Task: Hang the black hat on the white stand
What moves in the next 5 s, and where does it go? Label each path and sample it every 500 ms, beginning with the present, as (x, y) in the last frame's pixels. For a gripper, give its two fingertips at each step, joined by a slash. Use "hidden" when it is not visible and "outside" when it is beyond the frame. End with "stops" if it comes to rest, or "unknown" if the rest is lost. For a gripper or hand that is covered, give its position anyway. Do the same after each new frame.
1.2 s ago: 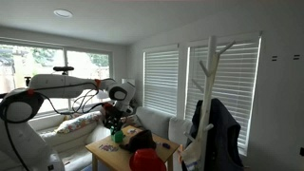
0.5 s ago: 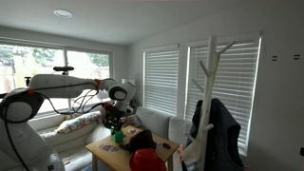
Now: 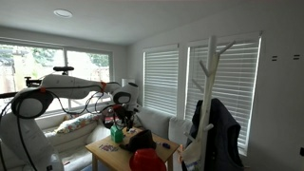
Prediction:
black hat: (142, 142) (142, 142) (142, 142) (142, 142) (143, 141) (145, 136) (150, 127) (157, 120) (164, 109) (169, 97) (172, 91)
gripper: (128, 131)/(124, 124) (139, 134)/(135, 127) (142, 137)/(140, 130) (142, 141)/(140, 136) (143, 138)/(142, 136) (144, 131)/(144, 131) (145, 125)/(145, 124) (149, 122)/(148, 122) (159, 105)/(159, 105) (161, 97)/(161, 97) (164, 91)/(164, 91)

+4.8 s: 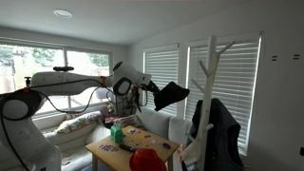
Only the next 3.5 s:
black hat: (171, 95) (174, 86) (176, 83) (178, 81) (183, 91) (191, 95) stops
gripper: (163, 95)/(163, 94) (165, 87)/(165, 86) (167, 83)/(167, 82) (168, 82)/(168, 81) (171, 87)/(170, 84) (169, 89)/(167, 82) (164, 92)/(163, 83) (163, 92)/(161, 84)

